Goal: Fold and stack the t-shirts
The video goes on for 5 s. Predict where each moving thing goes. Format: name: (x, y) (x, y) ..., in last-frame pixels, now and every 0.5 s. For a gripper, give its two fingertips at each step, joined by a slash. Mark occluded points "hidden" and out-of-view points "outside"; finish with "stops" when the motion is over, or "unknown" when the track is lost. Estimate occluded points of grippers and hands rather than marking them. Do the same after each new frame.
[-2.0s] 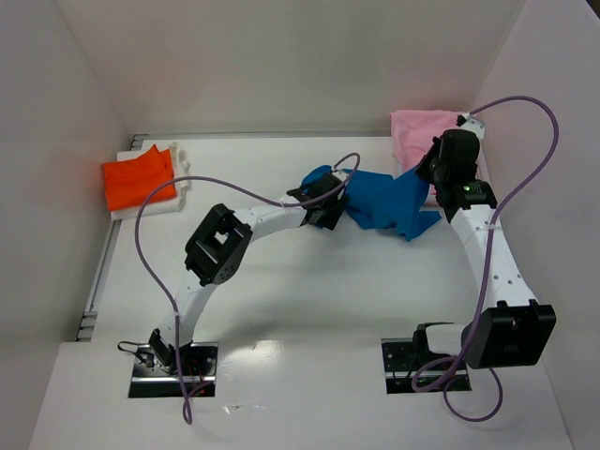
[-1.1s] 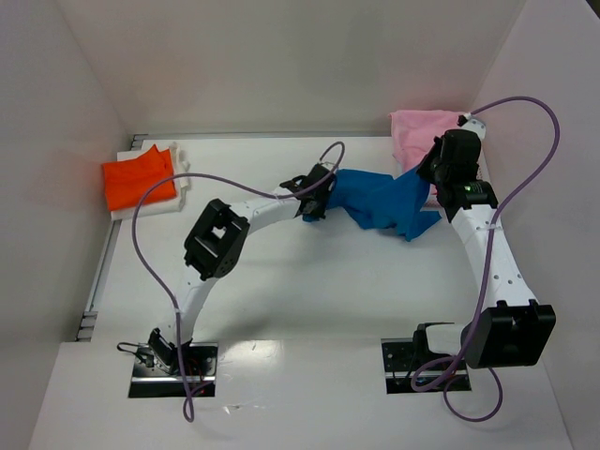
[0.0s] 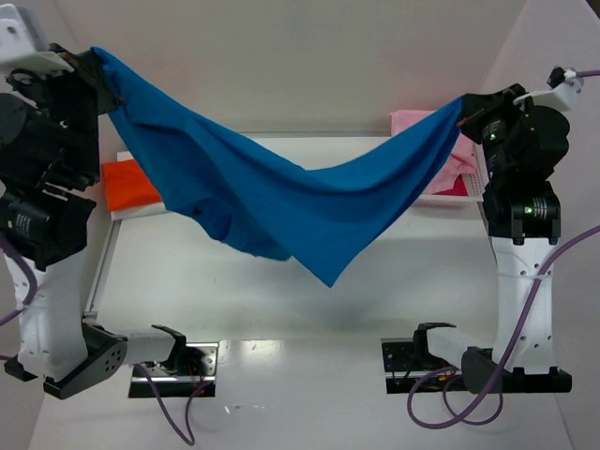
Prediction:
blue t-shirt: (275, 183) (247, 214) (266, 224) (276, 229) (276, 230) (275, 231) (275, 231) (275, 231) (275, 231) (272, 222) (268, 197)
robot's left gripper: (92, 49)/(92, 49) (145, 103)/(145, 103) (184, 163)/(184, 163) (185, 158)/(185, 158) (192, 156)/(192, 156) (193, 157)/(193, 157) (194, 157)/(194, 157) (195, 158)/(195, 158) (195, 158)/(195, 158) (194, 158)/(194, 158) (176, 116)/(176, 116)
robot's right gripper: (467, 95)/(467, 95) (412, 197)/(412, 197) (402, 209)/(402, 209) (395, 174)/(399, 177) (306, 182)/(337, 185) (280, 253)/(311, 249) (280, 260)/(307, 255) (277, 257)/(296, 253) (279, 245)/(288, 243) (287, 247)/(287, 247) (327, 105)/(327, 105)

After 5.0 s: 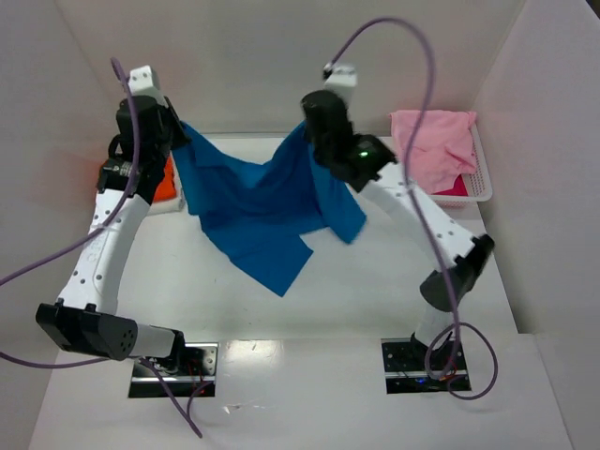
blue t-shirt: (267, 202) (275, 130) (271, 144) (259, 119) (262, 108) (272, 116) (275, 140) (283, 177) (295, 226) (294, 226) (296, 216)
robot's left gripper: (180, 122)/(180, 122) (102, 25)/(102, 25) (109, 32)/(109, 32) (81, 19)/(81, 19) (142, 31)/(142, 31) (97, 25)/(97, 25) (90, 92)/(90, 92) (40, 108)/(40, 108) (174, 135)/(174, 135) (189, 140)/(189, 140) (190, 126)/(190, 126)
robot's right gripper: (318, 117)/(318, 117) (450, 65)/(450, 65) (436, 88)/(436, 88) (392, 62)/(392, 62) (427, 52)/(427, 52) (425, 48)/(425, 48) (470, 74)/(470, 74) (473, 87)/(473, 87) (407, 149)/(407, 149) (388, 170)/(388, 170) (378, 132)/(378, 132)

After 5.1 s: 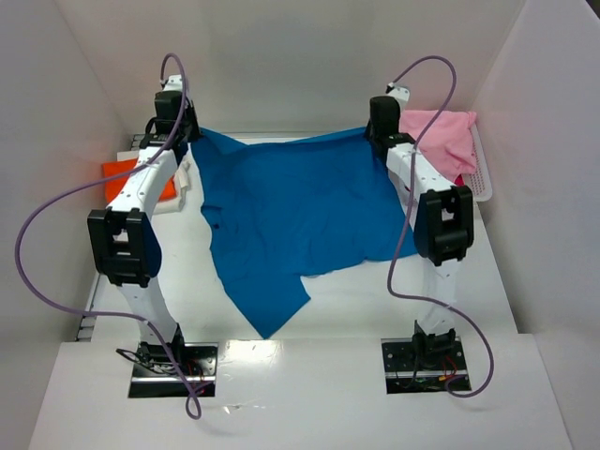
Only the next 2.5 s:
blue t-shirt: (296, 215) (297, 205) (300, 209) (305, 214) stops
robot's left gripper: (193, 127)/(193, 127) (197, 135)/(197, 135) (208, 156)/(208, 156) (250, 184)/(250, 184) (246, 206)/(246, 206) (242, 209)/(242, 209)

